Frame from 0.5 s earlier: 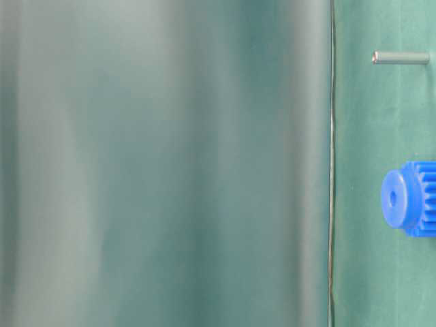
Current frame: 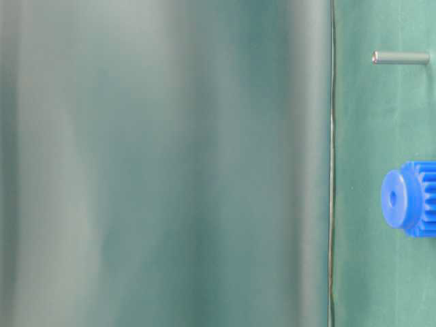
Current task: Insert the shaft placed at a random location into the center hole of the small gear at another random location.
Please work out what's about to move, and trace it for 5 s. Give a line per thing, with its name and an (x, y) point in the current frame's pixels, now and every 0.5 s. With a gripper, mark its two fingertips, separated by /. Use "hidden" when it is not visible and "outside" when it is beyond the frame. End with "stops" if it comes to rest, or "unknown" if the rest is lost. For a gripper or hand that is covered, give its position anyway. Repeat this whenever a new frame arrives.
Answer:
silver metal shaft: (401, 58) (401, 58) (401, 58) (401, 58) (392, 60) (361, 61) (337, 89) (340, 157) (350, 173) (359, 189) (368, 202)
black robot gripper: outside outside outside (384, 65)/(369, 62) (371, 66)/(365, 65) (339, 66)/(333, 65) (315, 93)/(309, 91) (316, 162)/(311, 159) (326, 179)/(321, 176) (336, 196)/(331, 193) (344, 210)/(339, 207)

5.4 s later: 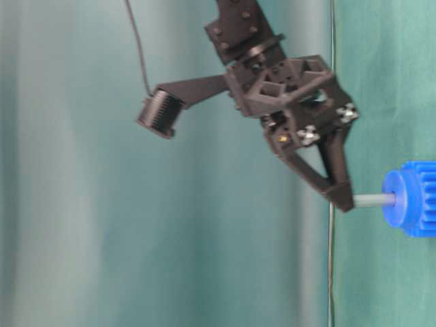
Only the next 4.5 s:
silver metal shaft: (371, 201) (345, 202) (375, 200) (401, 198) hidden hidden (411, 198) stops
black robot gripper: (347, 208)/(343, 204) (322, 210)/(317, 206) (352, 207)/(347, 204) (378, 205)/(373, 202) (387, 204)/(382, 201) (396, 208)/(376, 197) (335, 213)/(315, 198) (301, 199)/(284, 183) (276, 132)/(264, 127) (260, 84)/(251, 87)

